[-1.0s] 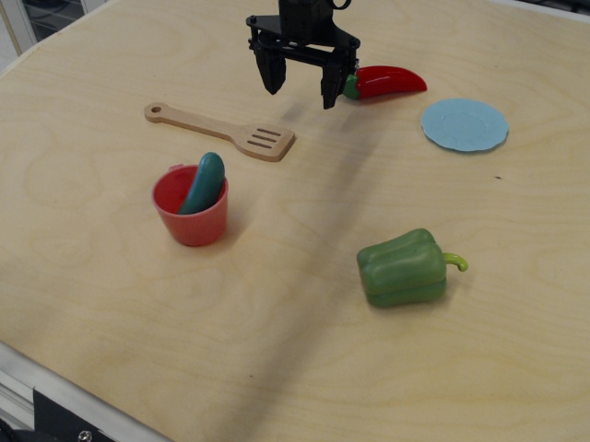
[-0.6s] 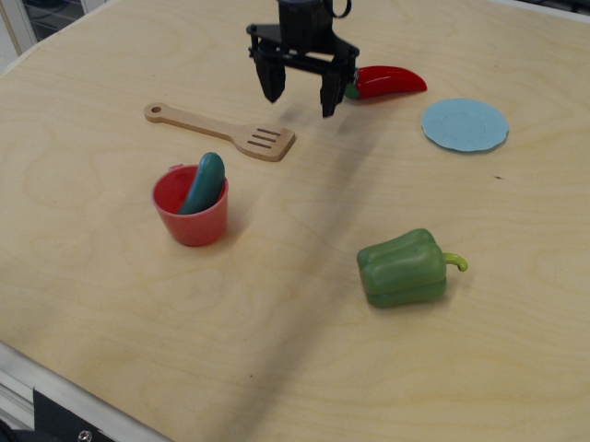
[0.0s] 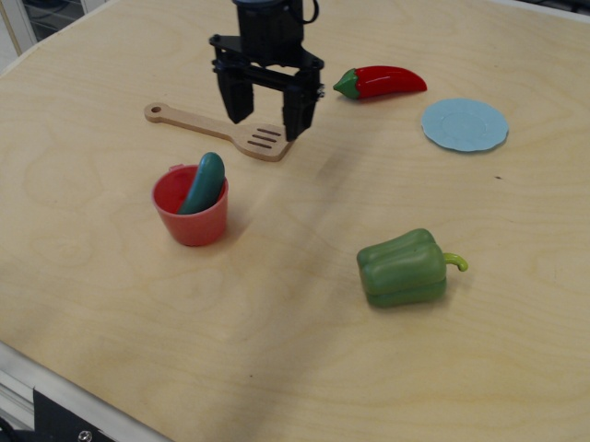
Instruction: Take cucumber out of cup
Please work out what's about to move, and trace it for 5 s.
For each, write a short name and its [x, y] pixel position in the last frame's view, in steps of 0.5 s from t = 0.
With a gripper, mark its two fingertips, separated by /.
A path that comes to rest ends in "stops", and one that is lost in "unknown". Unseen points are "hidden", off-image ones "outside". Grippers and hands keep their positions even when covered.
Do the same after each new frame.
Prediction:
teal cucumber: [201, 192] [201, 192] [201, 192] [201, 192] [199, 192] [192, 190] [169, 181] [261, 113] [334, 122] [341, 161] [338, 171]
red cup: [192, 205] [192, 205] [192, 205] [192, 205] [191, 206] [187, 208] [174, 215] stops
black gripper: [237, 122]/[289, 140] [199, 132]/[250, 157] [190, 146]/[239, 174] [181, 161]/[228, 190] [182, 174]/[215, 195] [178, 175]/[202, 190] [150, 160]/[176, 175] [241, 91]/[267, 104] [315, 100]/[342, 110] [330, 142]/[357, 148] [345, 146]/[369, 154]

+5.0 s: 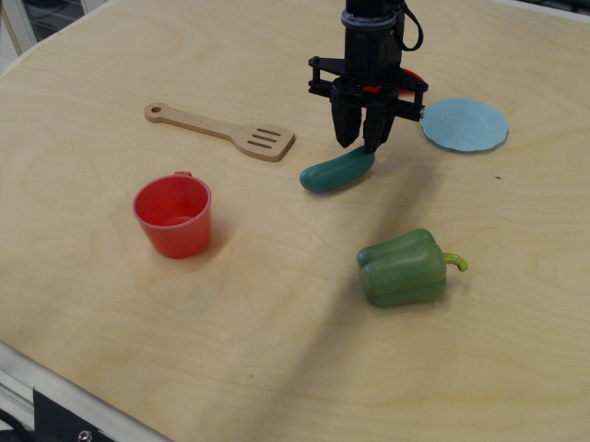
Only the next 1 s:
black gripper: [345, 146]/[369, 154] [316, 123]/[368, 142] [310, 115]/[368, 136]

